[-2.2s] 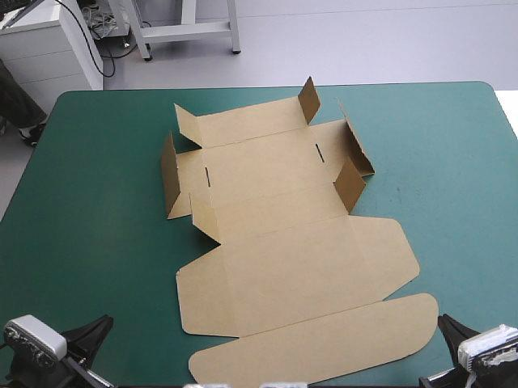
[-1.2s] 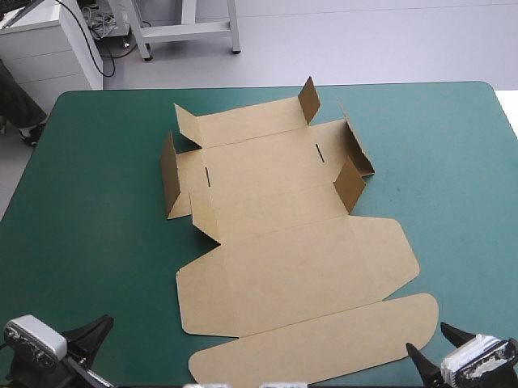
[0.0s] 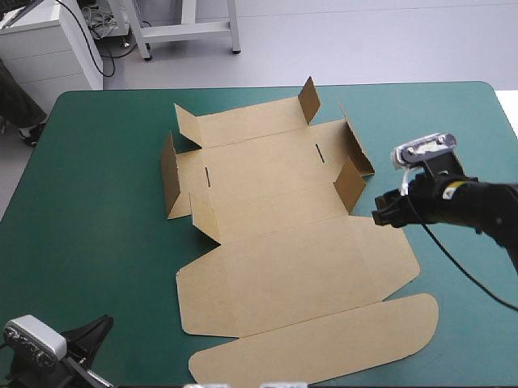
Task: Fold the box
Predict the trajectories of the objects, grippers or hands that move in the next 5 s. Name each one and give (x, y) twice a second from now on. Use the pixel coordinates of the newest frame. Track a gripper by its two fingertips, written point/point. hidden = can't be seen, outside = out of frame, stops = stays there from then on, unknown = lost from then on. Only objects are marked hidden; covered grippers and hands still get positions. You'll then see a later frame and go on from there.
brown cardboard box: (291, 240) (291, 240) (291, 240) (292, 240) (311, 241) (306, 241) (289, 244) (275, 256) (270, 264) stops
right gripper: (377, 200)/(409, 188) (366, 197)/(391, 186) (354, 194)/(374, 185) (343, 191)/(356, 183) (351, 189)/(355, 187) (338, 175)/(342, 172) (312, 170)/(315, 166) (291, 182)/(293, 178) (296, 174)/(297, 165) (319, 144)/(320, 124) (342, 132)/(345, 105)

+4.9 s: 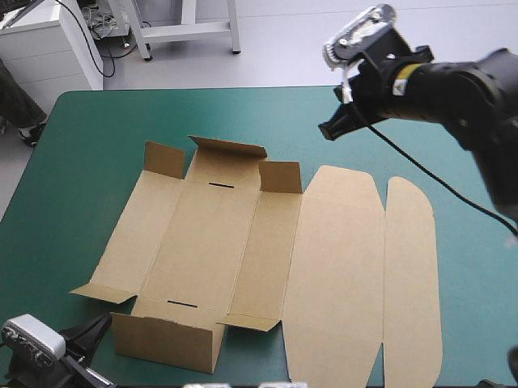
left gripper: (106, 314)/(112, 317) (106, 313)/(112, 316) (106, 312)/(112, 315) (100, 310)/(120, 322) (83, 299)/(128, 325) (79, 274)/(123, 288) (86, 256)/(118, 240) (96, 255)/(115, 233) (105, 250)/(118, 236) (121, 247)/(142, 240) (146, 244)/(155, 239)
right gripper: (338, 118)/(338, 90) (367, 205)/(383, 188) (397, 292)/(429, 286) (401, 309)/(436, 306) (399, 310)/(435, 307) (397, 311)/(434, 308) (395, 313)/(432, 309) stops

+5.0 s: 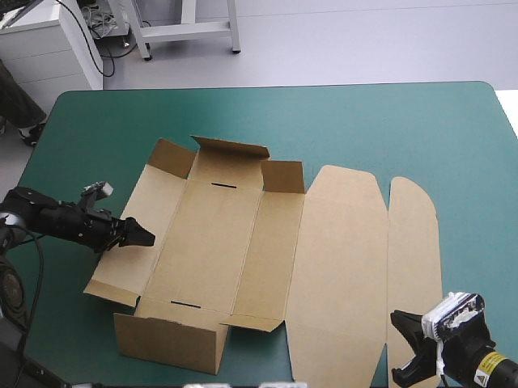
brown cardboard box: (274, 264) (287, 265) (288, 265) (293, 265) (283, 265) (266, 267) (270, 272) (268, 280) (266, 282) stops
left gripper: (146, 244)/(155, 239) (157, 244)/(162, 240) (156, 243)/(161, 239) (165, 244)/(170, 240) (180, 198)/(185, 201) (223, 158)/(225, 164) (247, 155)/(248, 160) (241, 169)/(242, 175) (240, 171)/(241, 176) stops
right gripper: (392, 314)/(429, 310) (392, 314)/(429, 310) (392, 314)/(429, 310) (392, 314)/(429, 310) (392, 314)/(429, 310) (392, 314)/(429, 310) (392, 313)/(429, 310) (392, 306)/(429, 302) (397, 283)/(431, 276) (403, 260)/(433, 250) (385, 233)/(411, 222)

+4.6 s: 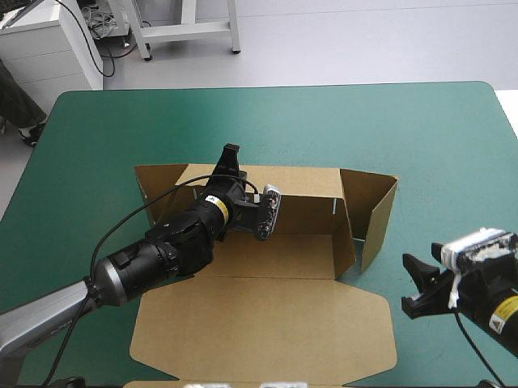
right gripper: (404, 255)/(434, 245) (381, 227)/(406, 216) (358, 199)/(378, 188) (341, 189)/(358, 177) (336, 210)/(351, 197) (331, 230)/(344, 217) (319, 238)/(334, 225) (308, 234)/(328, 223) (300, 231)/(329, 221) (296, 227)/(330, 217) (295, 223)/(331, 212)

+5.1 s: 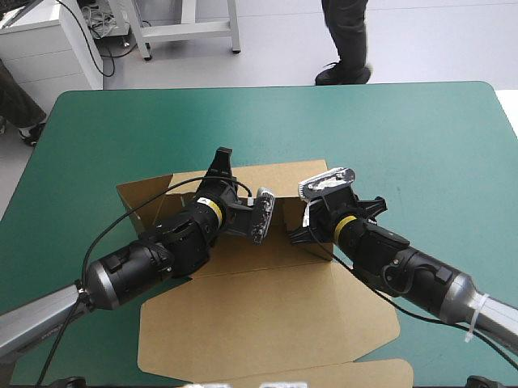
brown cardboard box: (259, 280) (259, 280) (263, 278) (262, 273) (277, 272) (298, 266) (314, 261) (316, 261) (316, 263) (314, 271) (312, 278)
left gripper: (232, 175)/(233, 180) (232, 174)/(232, 185) (235, 184)/(232, 214) (243, 216)/(234, 257) (227, 191)/(216, 232) (162, 156)/(179, 181) (108, 148)/(147, 158) (117, 228)/(138, 236) (121, 279)/(130, 286) (115, 293)/(123, 298) (110, 306)/(116, 310)
right gripper: (295, 222)/(332, 211) (308, 223)/(331, 217) (319, 222)/(328, 219) (319, 206)/(325, 205) (337, 202)/(343, 201) (354, 183)/(361, 182) (365, 166)/(371, 165) (355, 165)/(361, 163) (347, 168)/(354, 166) (342, 177)/(351, 174) (337, 186)/(349, 182)

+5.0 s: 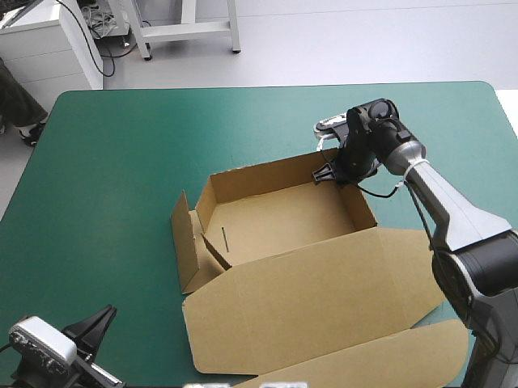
brown cardboard box: (312, 278) (312, 278) (312, 278) (321, 268) (335, 243) (339, 231) stops
left gripper: (110, 306)/(116, 310) (109, 305)/(114, 309) (107, 304)/(113, 308) (106, 303)/(112, 306) (94, 292)/(101, 295) (89, 289)/(115, 302) (95, 268)/(133, 284) (104, 231)/(141, 238) (119, 206)/(140, 200) (156, 199)/(156, 187) (198, 195)/(196, 188)
right gripper: (337, 186)/(349, 182) (336, 190)/(350, 185) (336, 193)/(350, 188) (352, 177)/(362, 174) (387, 146)/(394, 144) (401, 135)/(409, 132) stops

